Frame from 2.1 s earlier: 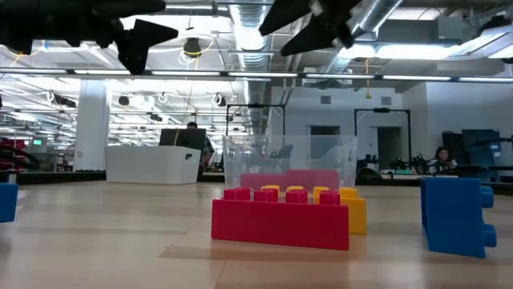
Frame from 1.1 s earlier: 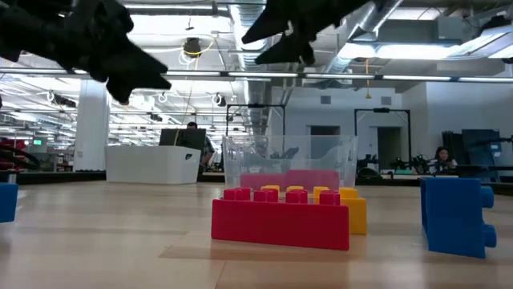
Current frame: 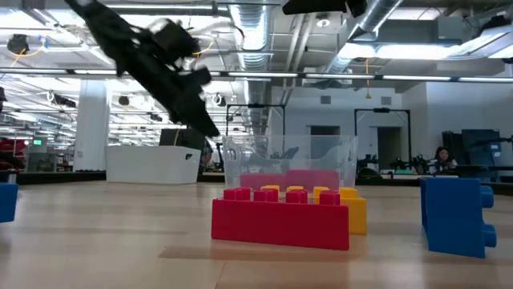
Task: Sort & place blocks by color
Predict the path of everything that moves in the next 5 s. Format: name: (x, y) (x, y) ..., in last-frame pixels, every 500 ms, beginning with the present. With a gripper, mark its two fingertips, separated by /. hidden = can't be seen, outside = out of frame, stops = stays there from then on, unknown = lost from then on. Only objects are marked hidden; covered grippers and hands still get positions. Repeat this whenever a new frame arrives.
clear plastic bin: (290, 166) (290, 166) (297, 166) (306, 166) stops
yellow block: hidden hidden hidden hidden hidden (232, 63) (203, 22) (191, 5) (193, 8) (194, 12) (195, 13)
robot's left gripper: (214, 136)/(218, 135) (237, 169)/(242, 170) (248, 179)/(254, 184) (246, 182)/(248, 183) (232, 157)/(234, 157) (224, 75)/(222, 69) (197, 40)/(192, 29) (193, 15)/(185, 2) (192, 29)/(184, 17) stops
robot's right gripper: outside/(285, 13) outside/(289, 8) outside/(289, 9) outside/(289, 8) outside/(291, 11) (268, 4)/(289, 33) (235, 3)/(258, 34) outside/(219, 30) outside/(207, 6) outside/(207, 15) outside/(207, 16)

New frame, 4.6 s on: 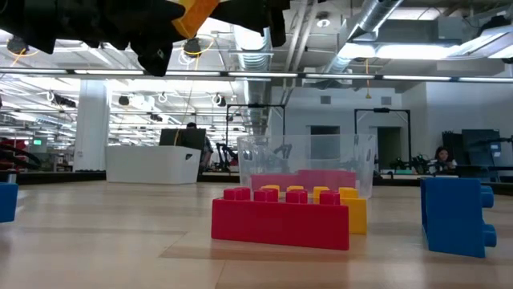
yellow block: (195, 13) (195, 13) (195, 13) (232, 2) hidden hidden hidden hidden hidden hidden hidden
robot's left gripper: (193, 28)/(186, 17) (192, 25)/(184, 12) (192, 27)/(184, 13) (197, 37)/(179, 3) (198, 39)/(182, 5) (200, 40)/(186, 8) (198, 46)/(184, 13) (190, 78)/(181, 50) (184, 85)/(172, 58) (185, 81)/(172, 53) (182, 79)/(166, 49)
robot's right gripper: outside/(207, 15) outside/(207, 21) outside/(203, 8) outside outside outside outside outside/(481, 47) (384, 47)/(361, 98) (474, 152)/(401, 177) (511, 236)/(412, 219)

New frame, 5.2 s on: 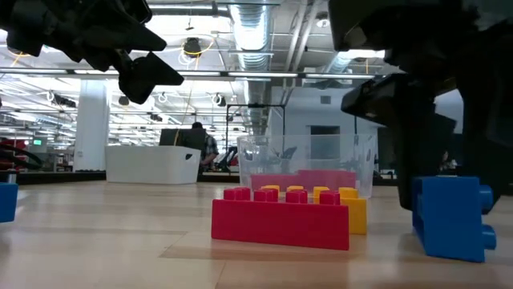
blue block: (452, 218) (462, 233) (468, 242) stops
robot's left gripper: (182, 79)/(166, 49) (181, 78)/(164, 48) (152, 24)/outside (122, 42)/outside (60, 66)/(2, 18) outside outside outside outside outside outside
robot's right gripper: (476, 221)/(418, 212) (428, 120)/(417, 123) (375, 88)/(369, 92) (373, 105)/(367, 108) (321, 99)/(319, 100) (231, 38)/(233, 40) (210, 15)/(213, 19) outside outside outside outside

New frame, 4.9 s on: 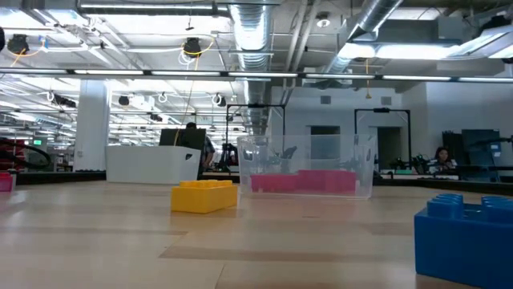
blue block: hidden hidden hidden hidden (158, 95) (160, 115) hidden hidden hidden hidden hidden
robot's left gripper: outside outside outside outside (121, 109)/(114, 111) (157, 117)/(160, 119) (149, 137)/(154, 141) (157, 104)/(165, 104) (85, 101)/(83, 98) (21, 116)/(11, 117) (34, 136)/(12, 144)

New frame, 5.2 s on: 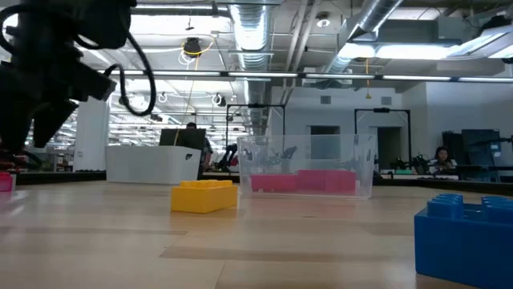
robot's left gripper: (42, 145)/(18, 151) (30, 162)/(3, 173) (0, 176)/outside (4, 187)/outside outside outside outside outside (26, 170)/(27, 178) (24, 157)/(19, 164) (34, 151)/(16, 157)

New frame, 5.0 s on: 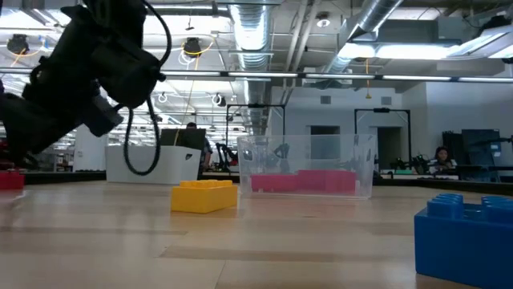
red block: (8, 180) (7, 180) (13, 182) (31, 185) (42, 187) (42, 187) (42, 187) (42, 187) (46, 187) (52, 186) (56, 186)
robot's left gripper: (34, 151)/(16, 157) (14, 161)/outside (5, 168)/outside (60, 167)/(32, 171) (62, 145)/(15, 149) (87, 144)/(31, 152) (74, 132)/(15, 136) (60, 174)/outside (73, 176)/(13, 189) (78, 173)/(22, 185) (85, 173)/(29, 186)

